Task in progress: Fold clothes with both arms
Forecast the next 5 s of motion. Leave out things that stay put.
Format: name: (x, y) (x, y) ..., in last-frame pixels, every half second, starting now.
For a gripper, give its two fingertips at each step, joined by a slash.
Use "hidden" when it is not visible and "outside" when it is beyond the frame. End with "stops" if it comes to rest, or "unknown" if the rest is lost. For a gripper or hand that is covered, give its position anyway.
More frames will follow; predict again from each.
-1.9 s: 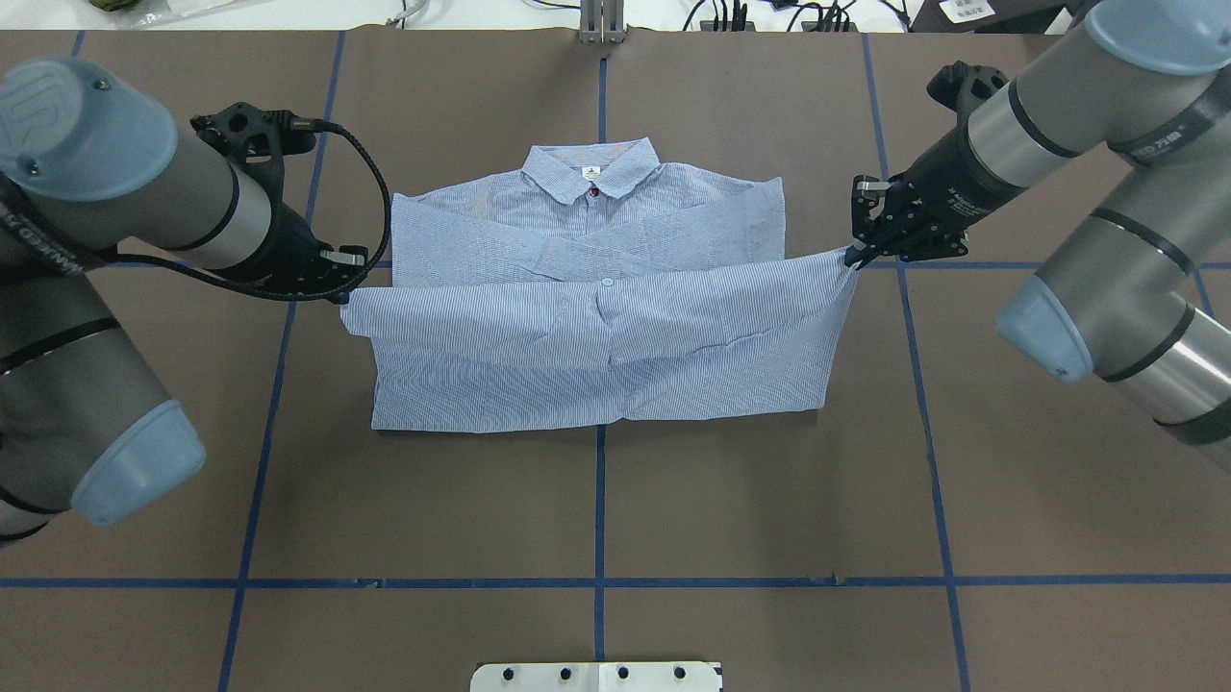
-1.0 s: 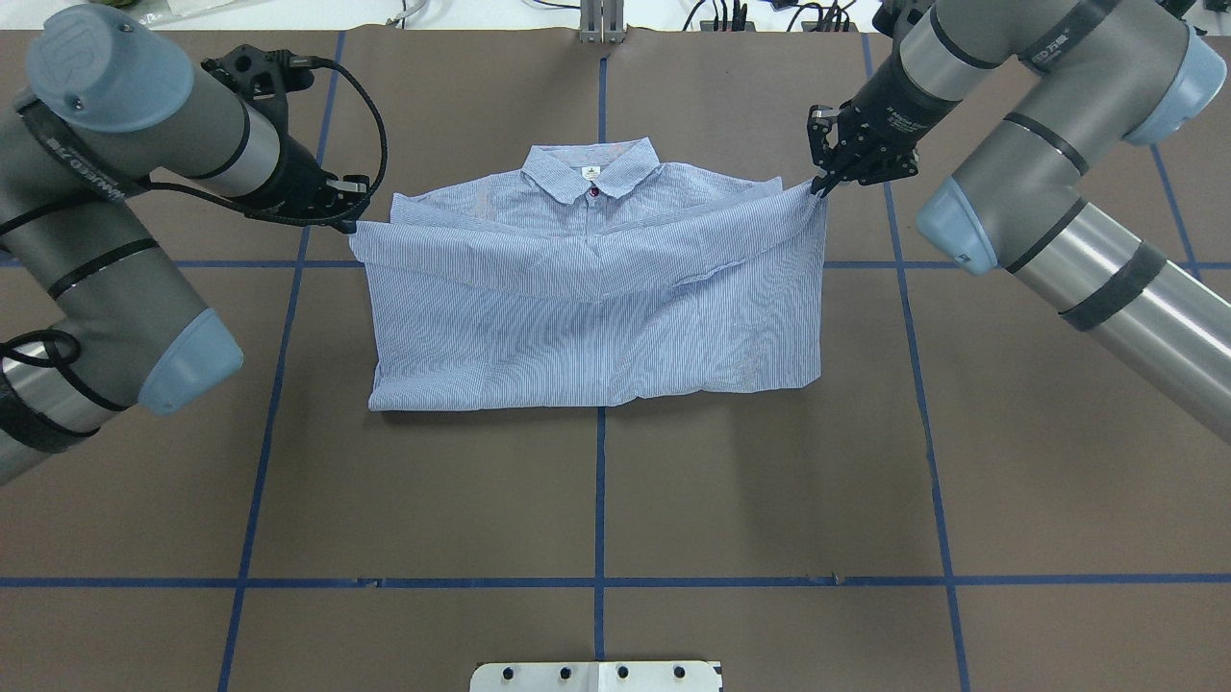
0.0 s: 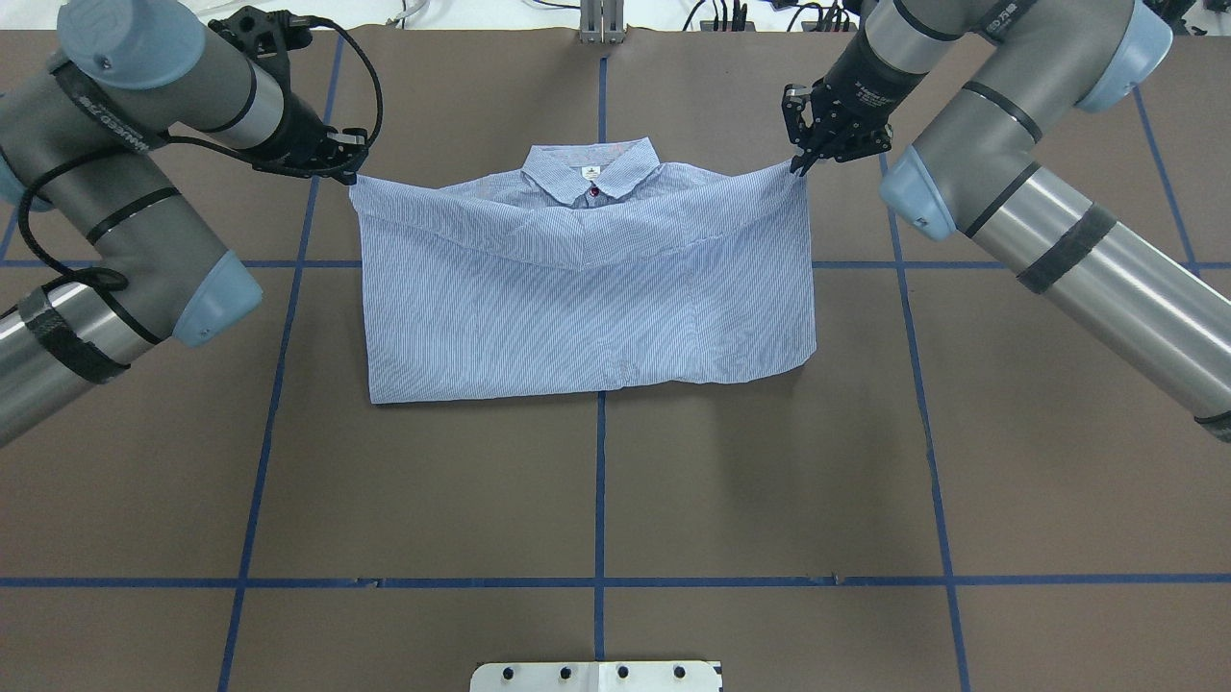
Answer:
robot's left gripper: (351, 178)/(351, 178) (353, 175)/(353, 175) (355, 175)/(355, 175) (359, 172)/(359, 172) (353, 172)/(365, 171) (320, 169)/(385, 162) (323, 164)/(390, 156) stops
robot's right gripper: (795, 170)/(796, 170) (800, 178)/(801, 178) (801, 180)/(802, 181) (796, 178)/(797, 178) (791, 175)/(805, 180) (773, 162)/(838, 184) (775, 245)/(842, 262) (766, 329)/(834, 338) (765, 337)/(829, 345) (779, 338)/(820, 343) (782, 345)/(811, 348)

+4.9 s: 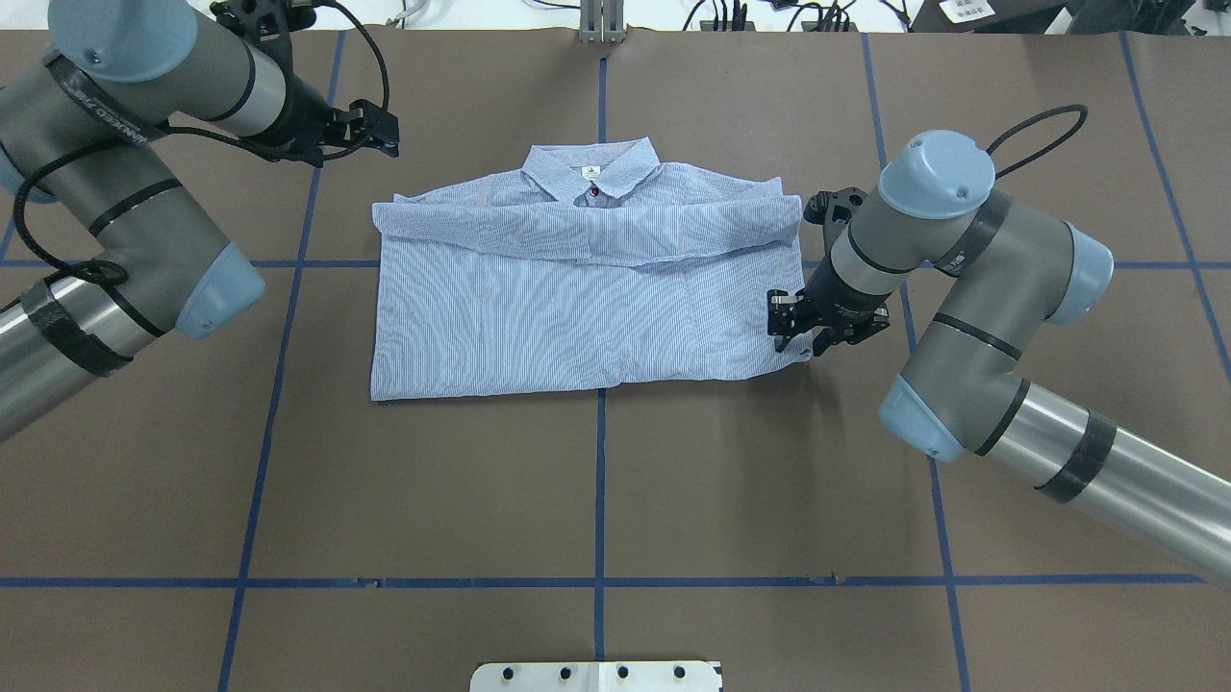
light blue striped shirt: (591, 281) (591, 281) (591, 281) (591, 281) (591, 281) (591, 281) (597, 288) (643, 328) (704, 398) (753, 460) (769, 489)
robot's right gripper: (778, 345)/(815, 349) (798, 340)/(799, 340) (787, 336)/(812, 339) (782, 333)/(819, 338) (793, 332)/(808, 334) (797, 335)/(798, 335) (802, 359)/(803, 359) (859, 420)/(859, 420) (920, 546)/(920, 546) (950, 664)/(951, 664) outside

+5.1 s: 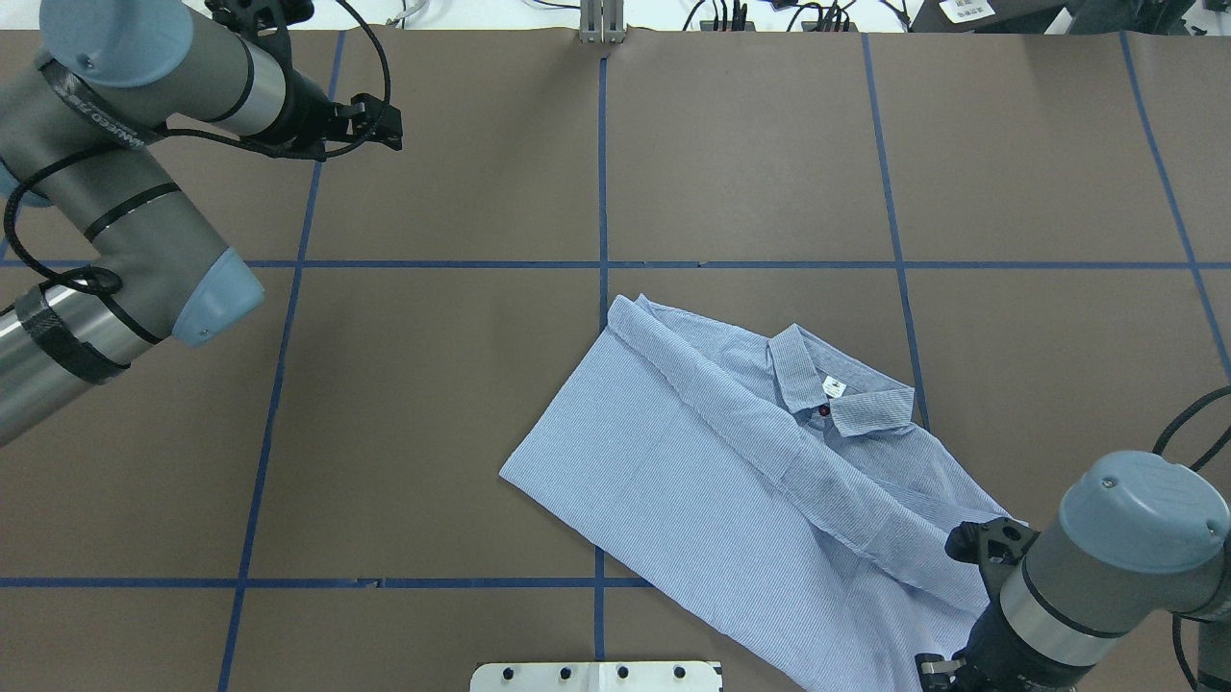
robot's left gripper: (327, 153)/(396, 143) (363, 185)/(432, 176) (464, 329)/(532, 308) (505, 432)/(572, 405) (504, 459)/(569, 434) (495, 465)/(560, 440) (492, 466)/(555, 442) (494, 465)/(555, 442) (505, 465)/(549, 447) (523, 460)/(536, 454) (530, 458)/(530, 458)
robot's right gripper: outside (904, 605)/(984, 627) (899, 443)/(979, 474) (904, 393)/(981, 427) (903, 387)/(981, 421) (898, 380)/(975, 414) (892, 376)/(969, 410) (893, 375)/(969, 409) (895, 373)/(971, 407) stops

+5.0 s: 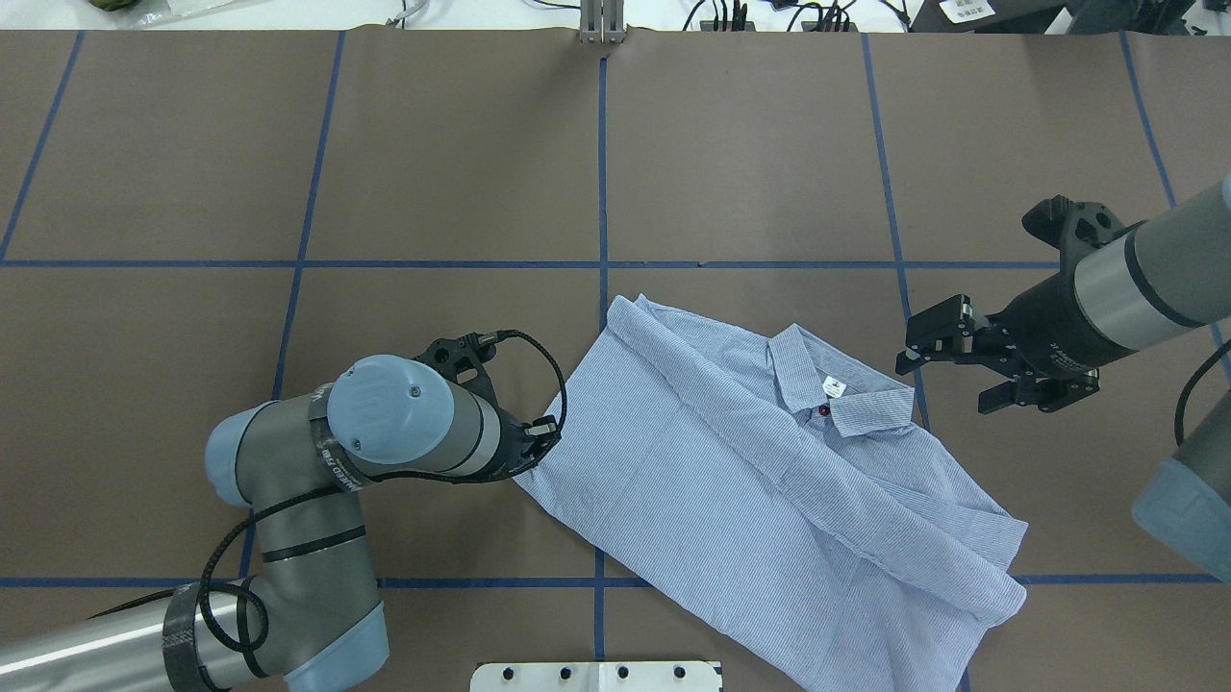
light blue striped shirt: (769, 492) (752, 485) (721, 465) (687, 418) (658, 374) (642, 345) stops
robot's left gripper: (530, 458)/(530, 458) (516, 432)/(516, 432) (506, 338)/(507, 337) (508, 242)/(509, 242) (509, 172)/(510, 172) (529, 139)/(529, 139) (533, 132)/(536, 131) (490, 136)/(544, 114) (391, 129)/(454, 114) (332, 142)/(397, 132) (313, 160)/(378, 149)
robot's right gripper: (900, 368)/(976, 403) (901, 366)/(977, 401) (904, 361)/(980, 397) (907, 353)/(982, 390) (901, 345)/(976, 381) (902, 336)/(977, 373) (894, 320)/(968, 358) (819, 262)/(893, 300) (762, 259)/(835, 290) (686, 298)/(764, 309) (615, 323)/(688, 321)

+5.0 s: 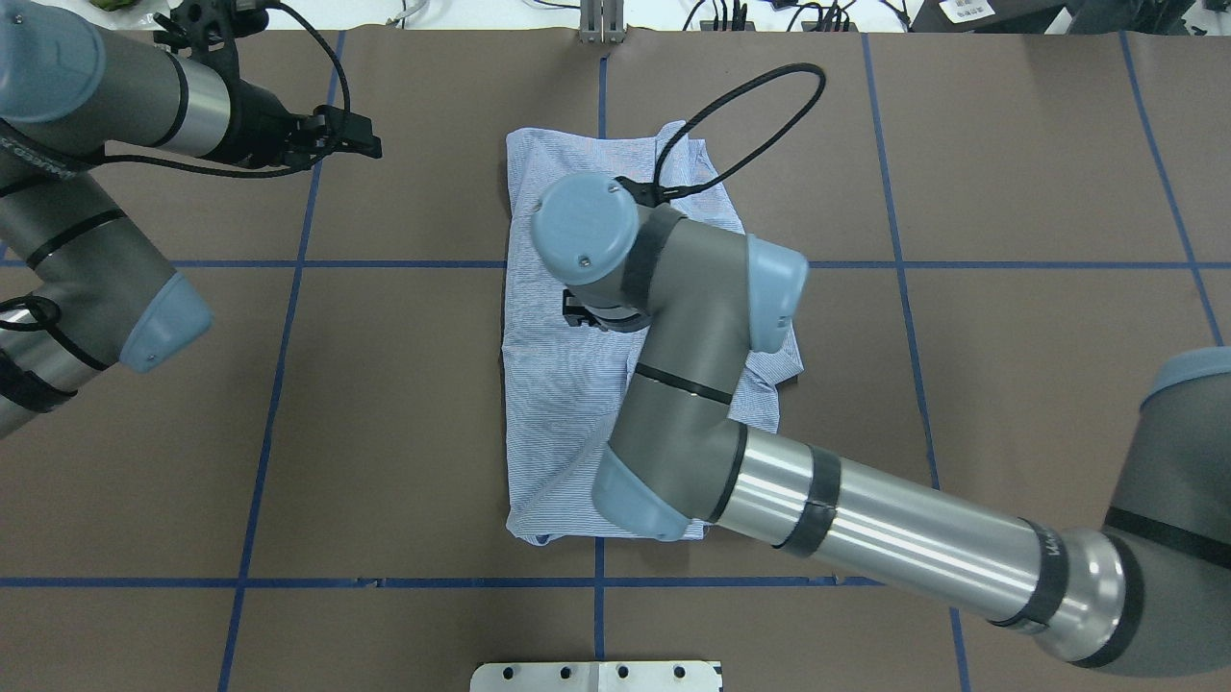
robot's left gripper: (312, 160)/(378, 150) (316, 164)/(381, 153) (328, 169)/(392, 157) (341, 175)/(405, 160) (346, 172)/(410, 157) (366, 185)/(430, 169) (392, 189)/(456, 171) stops
robot's right gripper: (614, 323)/(687, 321) (599, 345)/(666, 336) (618, 364)/(683, 350) (620, 372)/(684, 355) (647, 372)/(710, 352) (736, 354)/(802, 329) (834, 349)/(905, 320) (787, 351)/(860, 322) (734, 407)/(802, 374) (711, 412)/(776, 378) (714, 414)/(778, 380)

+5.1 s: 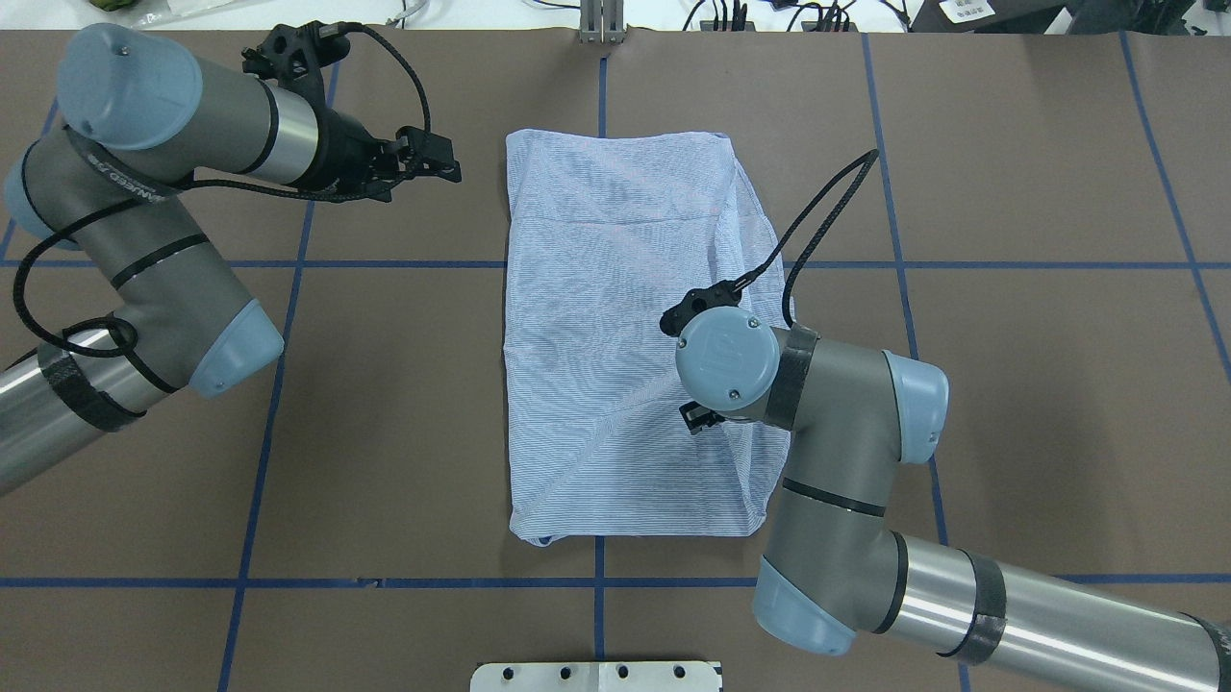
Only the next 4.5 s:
robot's left gripper: (392, 192)/(456, 174) (395, 190)/(459, 173) (396, 187)/(460, 169) (394, 185)/(459, 167) (394, 188)/(459, 170) (393, 188)/(458, 171) (392, 189)/(457, 172) (412, 230)/(476, 213) (459, 344)/(523, 320) (504, 455)/(563, 428)
robot's right gripper: (718, 414)/(782, 381) (750, 383)/(815, 351) (805, 348)/(872, 318) (798, 325)/(868, 298) (781, 315)/(847, 291) (794, 319)/(859, 295) (808, 305)/(875, 284) (804, 306)/(875, 289) (785, 337)/(861, 332) (768, 345)/(847, 344)

